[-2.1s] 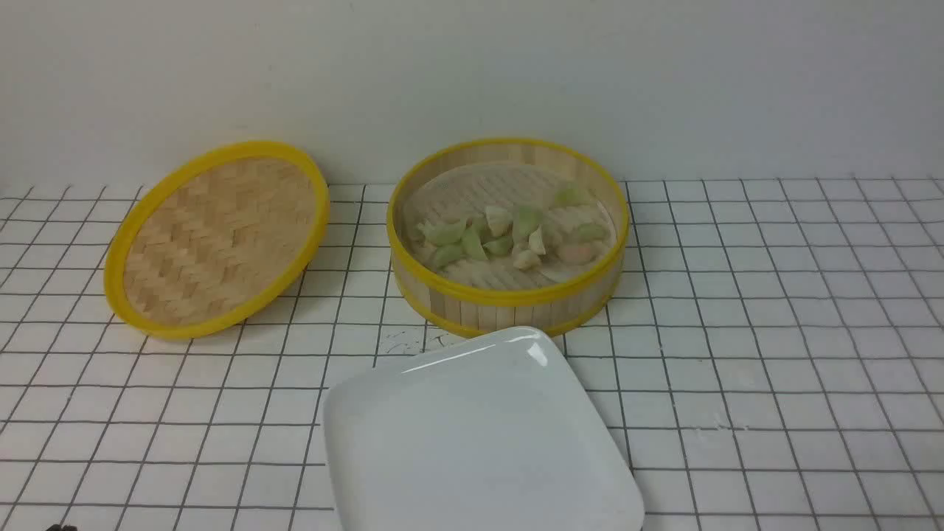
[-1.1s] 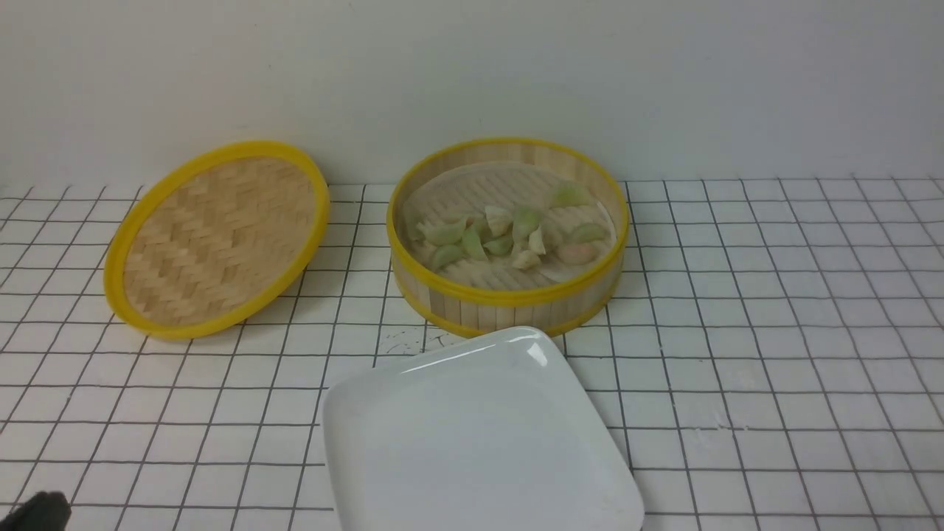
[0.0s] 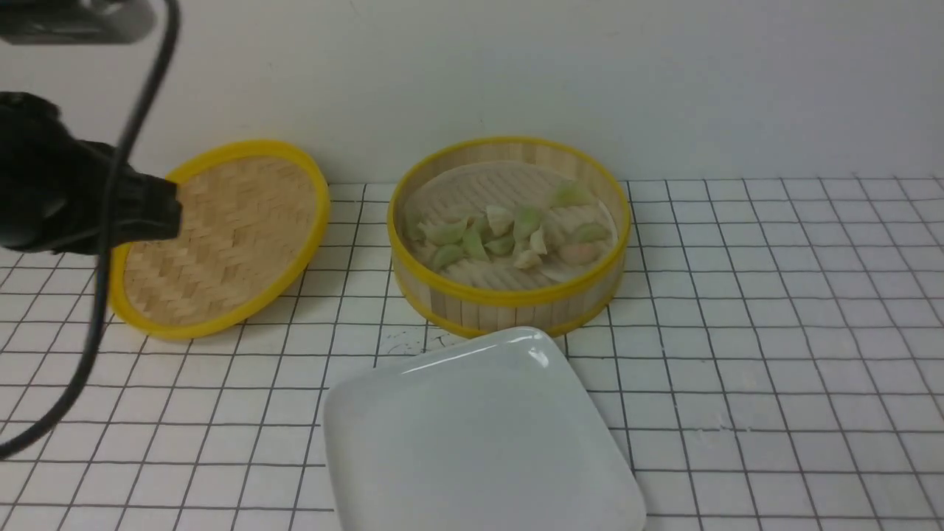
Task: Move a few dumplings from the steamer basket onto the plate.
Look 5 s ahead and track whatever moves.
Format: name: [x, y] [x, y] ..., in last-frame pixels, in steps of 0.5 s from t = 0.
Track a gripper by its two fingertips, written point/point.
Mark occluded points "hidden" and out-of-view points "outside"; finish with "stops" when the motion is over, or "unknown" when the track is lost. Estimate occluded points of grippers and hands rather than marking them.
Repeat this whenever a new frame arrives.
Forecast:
pale green dumpling: [444, 233] [444, 233] [444, 233] [437, 236] [431, 235] [403, 148] [452, 395] [462, 425] stops
robot's left gripper: [175, 217]/[175, 217] [387, 182]/[389, 182] [416, 205]/[441, 226] [429, 218]/[449, 236] [417, 209]/[433, 220] [404, 118]/[430, 126] [452, 389]/[474, 402] [439, 328]/[456, 338] [327, 268]/[327, 268] [140, 298]/[140, 298] [103, 283]/[103, 283]
robot's right gripper: outside outside outside outside outside outside outside [851, 239]/[851, 239] [598, 205]/[603, 202] [525, 226]/[561, 216] [538, 240]/[553, 236]

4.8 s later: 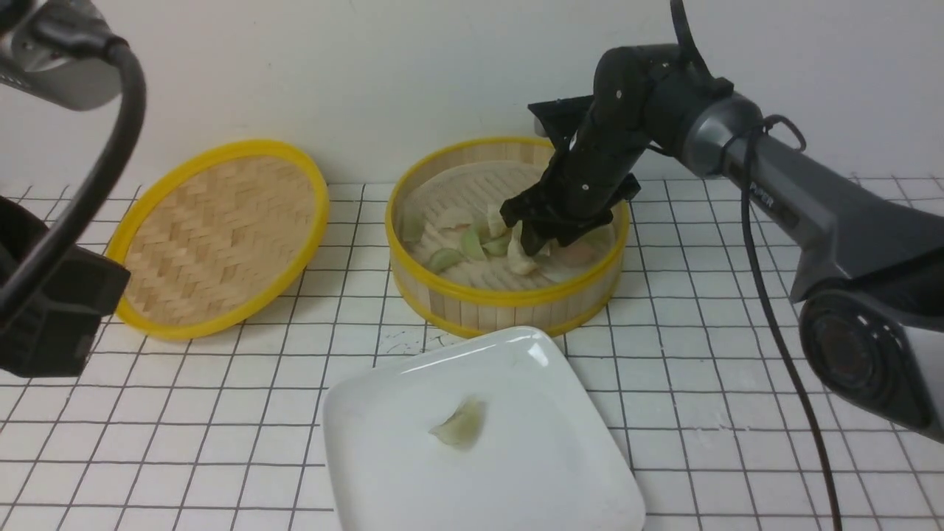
pinkish white dumpling: [543, 245] hidden hidden [500, 444] stops
robot's left gripper: [107, 285]/[107, 285] [103, 283]/[103, 283] [115, 291]/[115, 291] [116, 296]/[116, 296] [129, 298]/[129, 298] [220, 206]/[220, 206] [72, 238]/[72, 238] [33, 375]/[33, 375] outside outside outside
robot's right gripper: [531, 246]/[559, 239] [543, 175]/[559, 172] [519, 368]/[536, 360] [490, 358]/[538, 335] [890, 92]/[890, 91] outside outside stops

